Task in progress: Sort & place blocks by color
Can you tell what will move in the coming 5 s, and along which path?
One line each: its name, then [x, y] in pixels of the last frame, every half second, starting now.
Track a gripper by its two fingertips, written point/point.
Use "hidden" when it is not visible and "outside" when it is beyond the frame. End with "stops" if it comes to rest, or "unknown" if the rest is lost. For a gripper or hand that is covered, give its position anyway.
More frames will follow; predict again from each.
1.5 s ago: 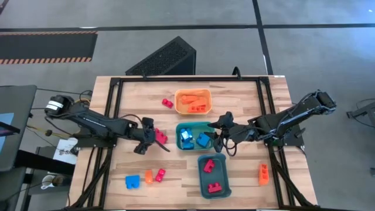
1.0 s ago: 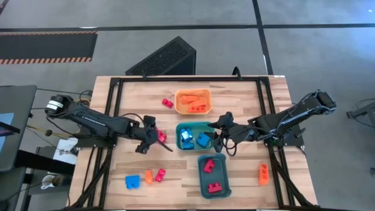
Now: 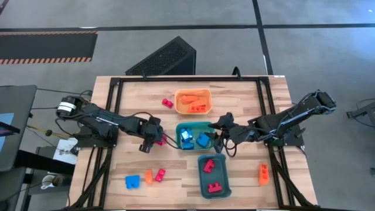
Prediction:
large red block: [159, 139] [156, 136] [154, 133] [158, 136] [165, 139] [169, 139] [182, 144] [198, 151] [205, 163] [210, 175] [211, 175]
robot's left gripper: [158, 133]/[155, 141] [159, 125]/[158, 131] [158, 130]/[156, 138] [163, 134]/[160, 142] [171, 138]/[168, 145] [172, 140]/[170, 144] [176, 128]/[174, 137] [173, 117]/[174, 131] stops
robot's right gripper: [205, 134]/[209, 126] [205, 133]/[209, 126] [189, 141]/[192, 131] [174, 137]/[175, 126] [168, 145]/[168, 130] [164, 145]/[165, 130] [166, 136]/[167, 131] [189, 148]/[190, 142] [209, 177]/[211, 172] [207, 178]/[212, 168] [203, 170]/[207, 160]

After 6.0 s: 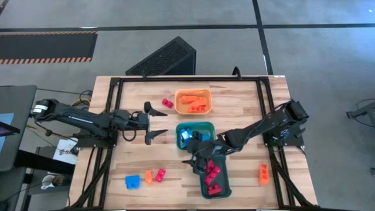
small red block: [160, 175] [160, 175] [160, 175] [160, 175] [160, 175] [160, 175] [160, 175] hidden hidden hidden [151, 170]
small orange block: [149, 176] [149, 176] [149, 176] [149, 176] [149, 176] [149, 176] [149, 176] [149, 178] [145, 177] [141, 177] [141, 178]
robot's left gripper: [168, 115]/[168, 129] [163, 119]/[162, 133] [163, 129]/[162, 142] [164, 144]/[164, 157] [167, 146]/[169, 158] [165, 156]/[170, 167] [158, 164]/[164, 175] [157, 163]/[163, 172] [160, 163]/[160, 163] [157, 160]/[159, 163] [146, 160]/[154, 169]
robot's right gripper: [183, 163]/[183, 150] [176, 164]/[175, 151] [181, 149]/[181, 136] [186, 138]/[187, 125] [193, 130]/[193, 118] [195, 136]/[194, 123] [200, 150]/[196, 137] [201, 154]/[197, 141] [204, 160]/[200, 147] stops

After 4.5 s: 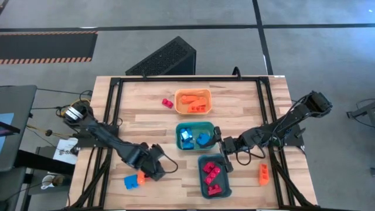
small red block: hidden [151, 170] [151, 170] [153, 168] [163, 157] [171, 153] [180, 149] [183, 148] stops
robot's left gripper: [157, 160]/[159, 163] [146, 160]/[154, 169] [146, 163]/[155, 172] [146, 163]/[152, 169] [167, 154]/[169, 157] [185, 157]/[186, 161] [187, 147]/[187, 151] [187, 146]/[188, 150] [187, 145]/[188, 150] [187, 145]/[188, 149] [187, 144]/[188, 154]
robot's right gripper: [204, 161]/[200, 148] [204, 161]/[200, 147] [203, 160]/[200, 146] [203, 160]/[200, 146] [203, 160]/[200, 146] [199, 160]/[196, 147] [192, 155]/[190, 143] [184, 155]/[182, 143] [183, 154]/[182, 142] [183, 151]/[182, 146] [183, 151]/[182, 146]

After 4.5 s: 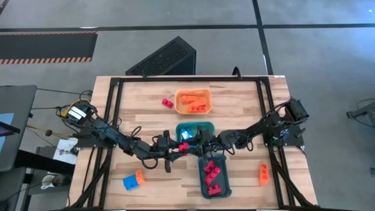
small red block: [183, 148] [184, 149] [184, 150] [197, 160] [209, 171] [216, 178] stops
robot's left gripper: [187, 145]/[188, 149] [187, 144]/[188, 154] [180, 145]/[182, 156] [169, 137]/[172, 150] [168, 139]/[170, 151] [168, 139]/[169, 151] [170, 136]/[172, 148] stops
robot's right gripper: [183, 151]/[182, 146] [183, 151]/[182, 146] [183, 151]/[182, 146] [196, 155]/[195, 149] [213, 175]/[212, 169] [215, 181]/[215, 174] [214, 181]/[214, 171] [205, 176]/[204, 163] [209, 171]/[208, 158] [215, 160]/[214, 148] [214, 160]/[213, 149]

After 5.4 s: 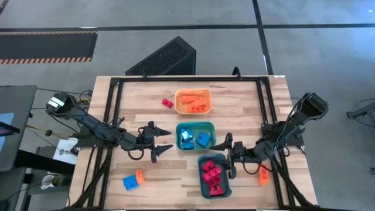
long orange block: [264, 174] [264, 174] [264, 174] [264, 174] [264, 174] [263, 174] [255, 165] [228, 126] [209, 98] [203, 102] [200, 105]
robot's left gripper: [171, 134]/[173, 145] [171, 132]/[173, 144] [171, 134]/[174, 146] [171, 134]/[174, 146] [171, 138]/[174, 150] [171, 138]/[174, 150] [172, 137]/[174, 149] [174, 136]/[176, 148] [175, 138]/[176, 151] [172, 143]/[173, 155] [153, 158]/[154, 170]
robot's right gripper: [210, 160]/[210, 148] [210, 160]/[210, 149] [222, 155]/[223, 146] [237, 165]/[243, 158] [258, 170]/[267, 166] [260, 181]/[269, 178] [256, 177]/[261, 175] [225, 130]/[228, 128] [206, 102]/[208, 100] [198, 100]/[202, 96] [199, 124]/[200, 115]

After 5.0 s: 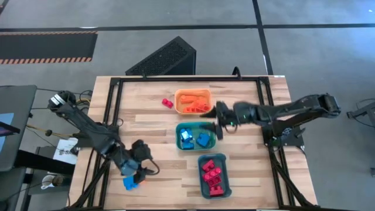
small orange block: [139, 176] [139, 176] [139, 176] [140, 174] [151, 159] [167, 133] [181, 105] [182, 104] [181, 107] stops
robot's left gripper: [153, 158]/[154, 170] [142, 171]/[145, 183] [136, 168]/[140, 181] [138, 168]/[141, 178] [145, 162]/[148, 172] [177, 119]/[179, 130] [186, 96]/[190, 104] [177, 90]/[181, 101] [164, 94]/[165, 103] [164, 99]/[164, 108] [164, 105]/[164, 108]
robot's right gripper: [199, 124]/[200, 115] [206, 150]/[206, 138] [207, 152]/[207, 139] [207, 152]/[207, 139] [207, 152]/[207, 139] [206, 149]/[206, 137] [206, 150]/[206, 137] [207, 153]/[207, 140] [208, 155]/[208, 142] [207, 151]/[208, 139] [207, 150]/[208, 138]

